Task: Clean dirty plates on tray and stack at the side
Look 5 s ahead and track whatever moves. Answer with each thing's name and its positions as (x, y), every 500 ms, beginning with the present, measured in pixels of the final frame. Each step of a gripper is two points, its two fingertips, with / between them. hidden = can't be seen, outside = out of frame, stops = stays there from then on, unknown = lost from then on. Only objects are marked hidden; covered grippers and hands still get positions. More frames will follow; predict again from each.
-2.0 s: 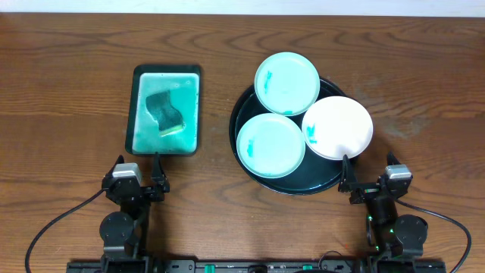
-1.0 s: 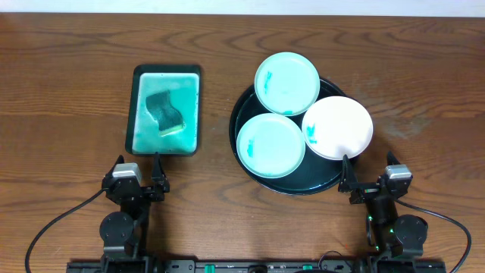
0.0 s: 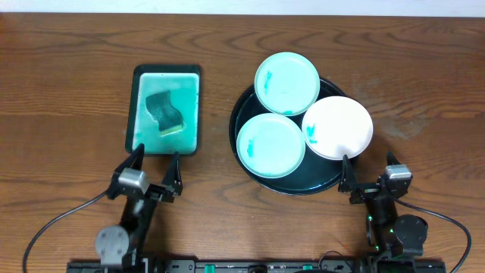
robot's left gripper: (143, 144)/(176, 152) (128, 101)/(163, 104) (141, 98)/(169, 88) (152, 125)/(176, 113) (165, 125)/(175, 120) (151, 118)/(178, 108) (159, 106)/(161, 105) (151, 107)/(168, 102) (155, 98)/(157, 98) (148, 85)/(150, 84) (151, 96)/(153, 95)

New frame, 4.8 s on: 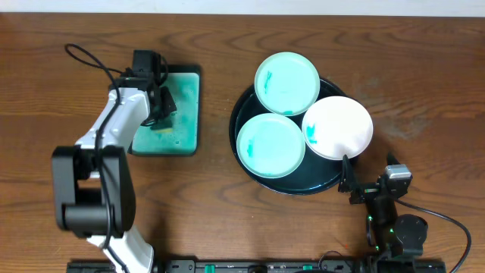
green and yellow sponge: (160, 112) (162, 110) (163, 107) (164, 105) (164, 105) (164, 105) (164, 105) (164, 105) (199, 115) (239, 126) (260, 129)
mint green plate: (271, 146) (271, 146) (271, 146) (271, 146) (271, 146) (271, 146) (271, 146) (271, 146) (267, 141) (264, 136) (263, 136)
mint green plate: (287, 83) (287, 83) (287, 83) (287, 83) (287, 83) (287, 83) (287, 83) (287, 83) (294, 83) (300, 82) (301, 82)
robot's left gripper: (156, 110)/(158, 110) (155, 99)/(157, 98) (159, 101)/(161, 100) (159, 99)/(161, 98) (159, 99)/(161, 98) (159, 99)/(161, 98) (159, 99)/(161, 98) (159, 99)/(161, 98) (193, 103)/(195, 102) (243, 118)/(245, 118) (264, 128)/(266, 128)
robot's right gripper: (346, 156)/(386, 153) (351, 151)/(394, 148) (358, 148)/(407, 139) (333, 99)/(369, 79) (291, 152)/(318, 154) (287, 163)/(311, 164) (285, 147)/(306, 145) (293, 140)/(302, 139) (298, 136)/(298, 136) (293, 133)/(294, 133) (293, 133)/(294, 133)

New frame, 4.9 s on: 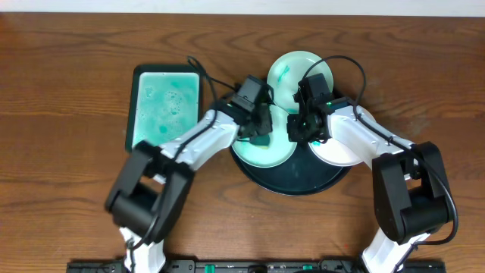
green and yellow sponge: (260, 129) (259, 130) (258, 131) (261, 139) (262, 139) (262, 139) (262, 138) (256, 123) (266, 125) (249, 115) hidden
mint green plate: (300, 82) (302, 83) (305, 84) (305, 84) (305, 84) (305, 84) (305, 84) (308, 85) (312, 86) stops
white plate: (342, 133) (340, 137) (339, 141) (339, 141) (339, 141) (339, 141) (339, 141) (336, 146) stops
robot's left gripper: (261, 125)/(264, 124) (240, 123)/(242, 123) (260, 123)/(262, 123) (249, 128)/(267, 129) (257, 131)/(268, 132) (257, 133)/(267, 134) (257, 133)/(259, 133) (233, 117)/(234, 117) (265, 122)/(266, 122) (234, 114)/(235, 114) (207, 79)/(209, 79)

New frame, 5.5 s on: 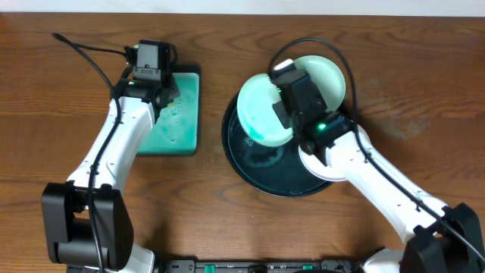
green and yellow sponge: (167, 89) (172, 94) (196, 98) (221, 102) (242, 118) (245, 119) (253, 112) (238, 98) (200, 77) (181, 82) (167, 94)
mint green plate: (267, 110) (263, 122) (262, 126) (261, 130) (260, 128) (257, 124) (256, 122) (255, 123) (253, 125) (256, 114) (259, 100)
white plate: (334, 149) (334, 149) (334, 149) (334, 149) (334, 150) (329, 155) (326, 158) stops
robot's left gripper: (153, 87)/(154, 86) (163, 89)/(164, 89) (175, 90)/(177, 90) (221, 100)/(222, 100) (251, 122)/(252, 121) (229, 113)/(230, 113) (251, 103)/(252, 103) (232, 108)/(234, 108) (194, 73)/(196, 73) (144, 82)/(146, 81) (151, 97)/(152, 96)
robot's right gripper: (293, 90)/(293, 90) (287, 103)/(287, 103) (290, 121)/(290, 121) (289, 117)/(289, 117) (288, 116)/(288, 116) (288, 117)/(288, 117) (288, 118)/(288, 118) (288, 118)/(288, 118) (285, 117)/(285, 117) (292, 89)/(292, 89) (286, 72)/(286, 72)

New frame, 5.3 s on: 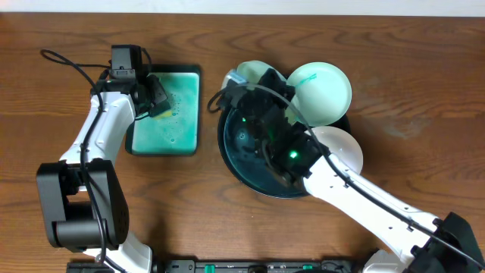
mint green plate: (261, 91) (290, 84) (318, 77) (346, 70) (390, 85) (404, 94) stops
robot's right gripper: (271, 72)/(271, 72) (262, 76)/(262, 76) (295, 68)/(295, 68) (385, 62)/(385, 62) (454, 90)/(454, 90) (432, 99)/(442, 108) (381, 69)/(401, 74) (342, 95)/(365, 100) (330, 110)/(346, 118) (322, 112)/(337, 120) (318, 111)/(331, 119)

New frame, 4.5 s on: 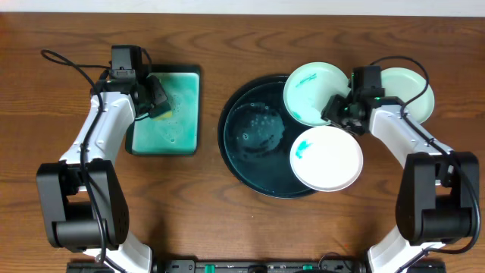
green and yellow sponge: (158, 101) (158, 101) (158, 101) (164, 101) (169, 102) (173, 100) (174, 99) (173, 100) (171, 102) (178, 103) (225, 98)
mint green plate: (318, 94) (311, 93) (310, 93) (294, 98) (278, 104) (276, 105) (275, 105) (272, 107) (266, 110) (261, 113) (261, 113)
robot's left gripper: (152, 98)/(153, 98) (152, 98)/(153, 98) (152, 98)/(153, 98) (152, 98)/(153, 98) (160, 98)/(161, 98) (167, 96)/(169, 96) (167, 96)/(169, 96) (167, 98)/(169, 98) (163, 110)/(165, 109) (167, 93)/(168, 93) (223, 92)/(224, 92)
robot's right gripper: (322, 112)/(337, 120) (318, 111)/(331, 119) (323, 112)/(332, 118) (323, 108)/(323, 108) (300, 106)/(300, 106) (307, 101)/(316, 100) (304, 99)/(312, 98) (293, 100)/(293, 100) (290, 102)/(290, 102) stops

